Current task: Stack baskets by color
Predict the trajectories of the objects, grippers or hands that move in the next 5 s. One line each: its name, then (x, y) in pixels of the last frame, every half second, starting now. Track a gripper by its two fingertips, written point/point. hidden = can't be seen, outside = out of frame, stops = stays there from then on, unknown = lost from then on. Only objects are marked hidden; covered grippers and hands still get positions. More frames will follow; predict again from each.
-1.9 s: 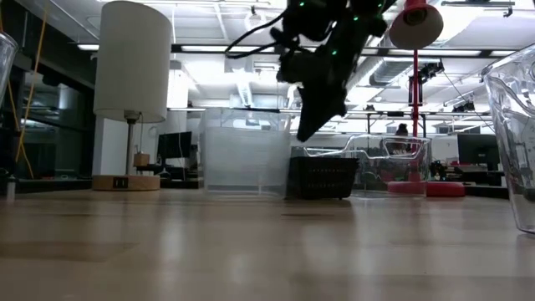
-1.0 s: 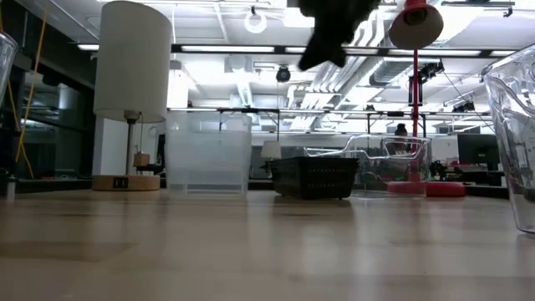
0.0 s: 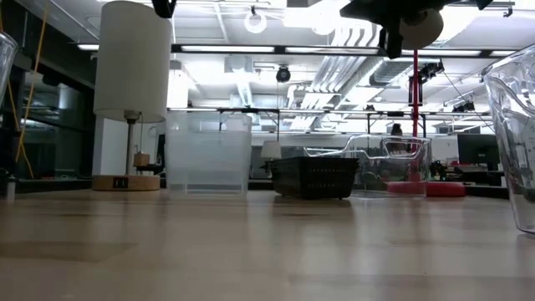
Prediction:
clear plastic bin: (370, 166) (370, 166) (370, 166) (370, 166) (370, 166) (370, 166) (370, 166) (370, 166) (370, 166) (366, 166) (358, 167)
clear plastic bin: (520, 138) (520, 138) (520, 138) (520, 138) (498, 113) (443, 76) (389, 76) (349, 83) (362, 109) (361, 119) (353, 123)
robot's right gripper: (340, 15)/(340, 15) outside outside outside outside (480, 30)/(480, 30) (354, 25)/(354, 25) (378, 103)/(378, 103) (387, 111)/(387, 111) (382, 119)/(382, 119) (376, 125)/(376, 125)

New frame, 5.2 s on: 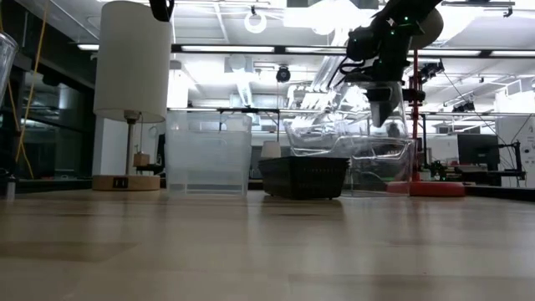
clear plastic bin: (350, 125) (355, 151) stops
clear plastic bin: (4, 69) (4, 69) (4, 69) (4, 69) (4, 69) (4, 69) (4, 69) (66, 54) (169, 30) (272, 7) (321, 30)
robot's left gripper: outside outside outside outside outside outside outside outside (121, 64)/(121, 64) (261, 5)/(261, 5) (295, 65)/(295, 65)
robot's right gripper: (374, 125)/(375, 125) (371, 108)/(384, 113) (361, 38)/(368, 56) outside/(353, 23) outside/(353, 13) outside/(353, 22) outside/(354, 28) (355, 1)/(354, 30) outside/(353, 16) outside outside

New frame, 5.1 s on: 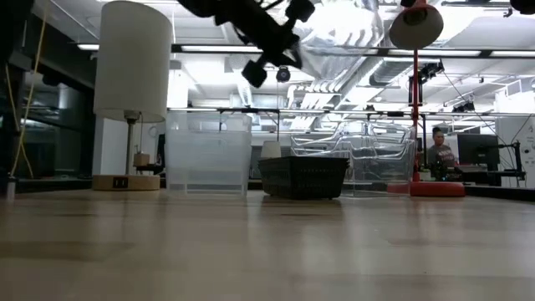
clear plastic bin: (331, 35) (345, 57) (359, 79) (361, 98) (361, 110) (362, 127) (363, 138) stops
robot's left gripper: (301, 64)/(301, 64) (328, 91)/(328, 91) (318, 108)/(318, 108) (322, 126)/(322, 125) (321, 129)/(328, 124) (315, 118)/(329, 106) (312, 19)/(324, 2) outside outside outside (138, 39)/(138, 39)

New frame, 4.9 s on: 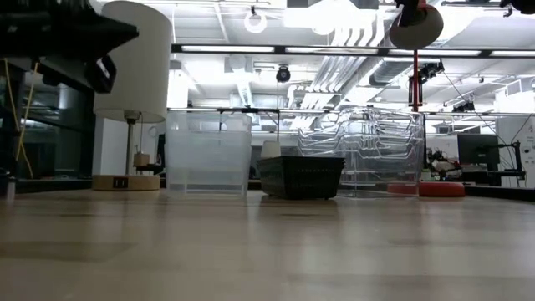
robot's left gripper: (138, 29)/(138, 29) (137, 48)/(137, 48) (139, 55)/(139, 55) (132, 58)/(132, 58) stops
robot's right gripper: outside outside outside outside outside/(417, 16) (417, 38)/(416, 40) (411, 70)/(411, 70) (414, 76)/(414, 76) stops

